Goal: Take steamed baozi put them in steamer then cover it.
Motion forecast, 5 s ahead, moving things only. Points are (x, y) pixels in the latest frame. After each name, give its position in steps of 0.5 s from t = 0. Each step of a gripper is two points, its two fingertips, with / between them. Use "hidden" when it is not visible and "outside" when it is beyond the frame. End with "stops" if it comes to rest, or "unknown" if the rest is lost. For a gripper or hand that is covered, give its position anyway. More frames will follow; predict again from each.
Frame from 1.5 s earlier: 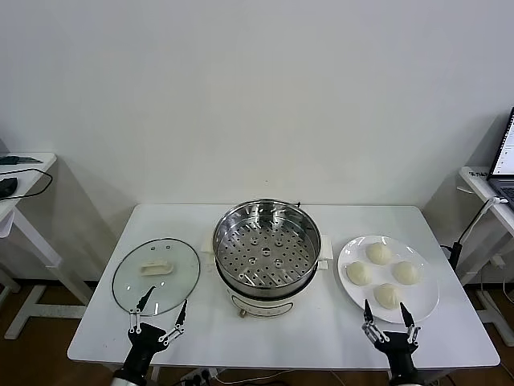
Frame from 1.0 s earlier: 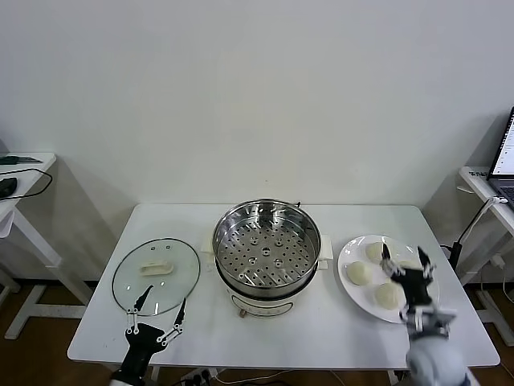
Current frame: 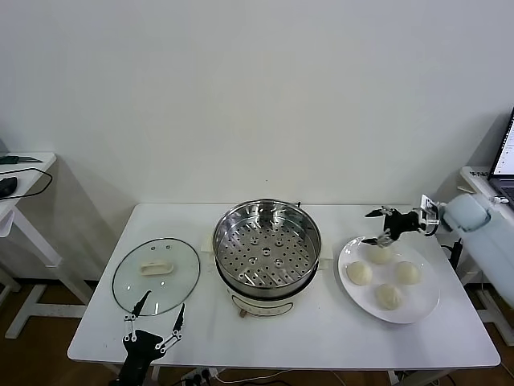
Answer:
white baozi: (379, 253) (378, 253) (377, 253) (373, 247) (354, 221) (335, 194) (286, 207) (266, 226) (263, 230) stops
robot's right gripper: (375, 225)/(374, 250) (386, 240)/(392, 265) (380, 240)/(386, 264) (379, 242)/(384, 262) (370, 223)/(379, 242) (315, 186)/(335, 202) (268, 209)/(292, 215) (254, 229)/(278, 232) (251, 229)/(279, 231) (286, 208)/(313, 225) (358, 231)/(372, 259)

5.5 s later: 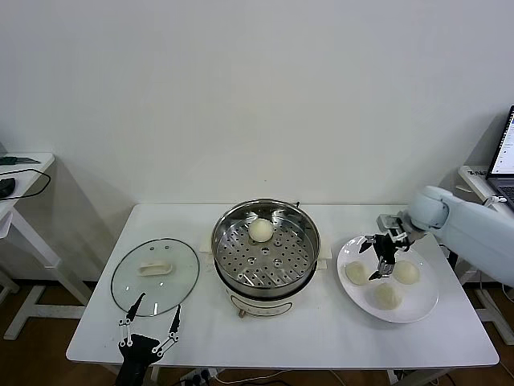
white baozi: (359, 273) (358, 272) (349, 255) (320, 221) (264, 227) (240, 242) (237, 251) stops
robot's right gripper: (363, 255)/(371, 282) (356, 262)/(362, 286) (354, 246)/(362, 267) (305, 208)/(316, 231) (251, 222)/(262, 243) (234, 240)/(244, 260) (230, 242)/(242, 267) (271, 218)/(286, 246) (361, 227)/(375, 255) (387, 264)/(400, 293) (383, 280)/(395, 308)

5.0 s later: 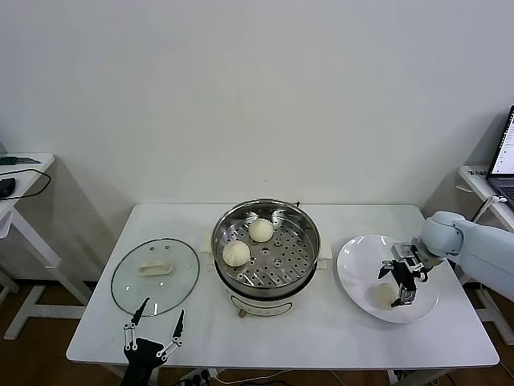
white baozi: (388, 296) (387, 295) (354, 279) (313, 258) (280, 245) (276, 261) (273, 274) stops
robot's right gripper: (383, 280)/(395, 308) (384, 285)/(394, 309) (362, 247)/(376, 270) (297, 220)/(321, 234) (264, 251)/(292, 252) (260, 272)/(288, 266) (258, 279)/(288, 271) (265, 247)/(298, 247) (344, 200)/(367, 225) (408, 236)/(420, 264) (414, 258)/(422, 285)

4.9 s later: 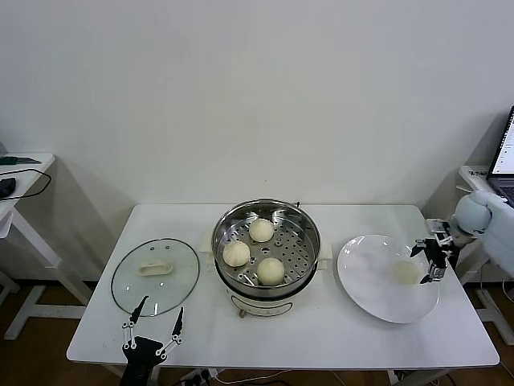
white baozi: (406, 273) (406, 273) (406, 268) (364, 252) (322, 237) (293, 234) (290, 242) stops
robot's left gripper: (145, 296)/(183, 308) (144, 297)/(182, 309) (145, 297)/(182, 308) (147, 294)/(184, 305) (146, 293)/(183, 304) (144, 292)/(181, 304) (143, 293)/(180, 304) (143, 293)/(180, 304) (142, 290)/(180, 301) (135, 268)/(172, 281) (133, 248)/(165, 262)
robot's right gripper: (416, 257)/(424, 284) (407, 261)/(414, 286) (406, 258)/(411, 279) (369, 212)/(378, 233) (305, 209)/(317, 230) (290, 228)/(302, 248) (286, 237)/(298, 256) (286, 233)/(301, 257) (272, 219)/(286, 247) (270, 143)/(258, 175) (347, 149)/(316, 163)

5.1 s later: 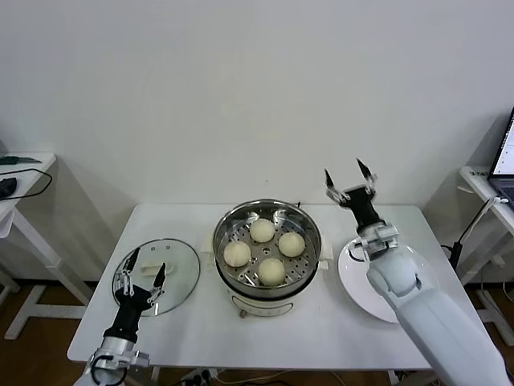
glass lid with white handle: (156, 277) (156, 277) (156, 277) (156, 277) (156, 276) (157, 274) (156, 273) (153, 263) (149, 219) (209, 215) (255, 230)
robot's left gripper: (137, 247)/(165, 263) (147, 258)/(161, 275) (145, 255)/(155, 272) (145, 251)/(154, 268) (149, 246)/(157, 263) (149, 243)/(158, 260) (153, 248)/(157, 256) (150, 248)/(151, 250) (128, 199)/(130, 201) (194, 183)/(197, 186) (249, 200)/(251, 204)
robot's right gripper: (362, 161)/(329, 171) (403, 219)/(369, 218) (410, 243)/(377, 239) (413, 248)/(379, 243) (415, 249)/(381, 245) (416, 249)/(382, 245) (416, 248)/(382, 243) (417, 245)/(383, 240) (418, 244)/(384, 239) (425, 246)/(390, 240) (425, 249)/(390, 243)

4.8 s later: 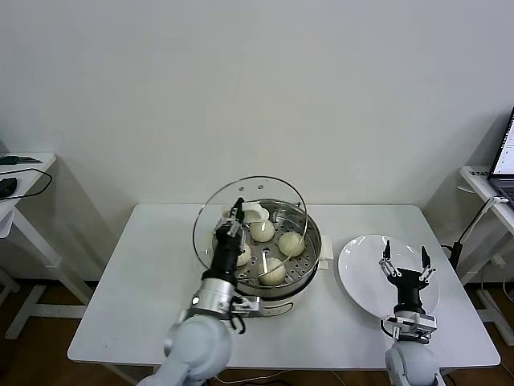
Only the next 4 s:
glass lid with white handle: (250, 228) (263, 234) (266, 240) stops
robot's left gripper: (236, 196)/(238, 199) (261, 206)/(262, 209) (266, 211)/(267, 214) (267, 213)/(267, 216) (267, 215)/(267, 218) (267, 214)/(268, 220) (258, 209)/(261, 229) (216, 209)/(230, 233) (168, 226)/(200, 242)
robot's right gripper: (425, 248)/(391, 241) (424, 250)/(390, 244) (423, 251)/(389, 244) (422, 251)/(388, 244) (419, 252)/(385, 245) (417, 252)/(384, 246) (413, 250)/(380, 244) (411, 251)/(378, 246) (408, 262)/(375, 256)

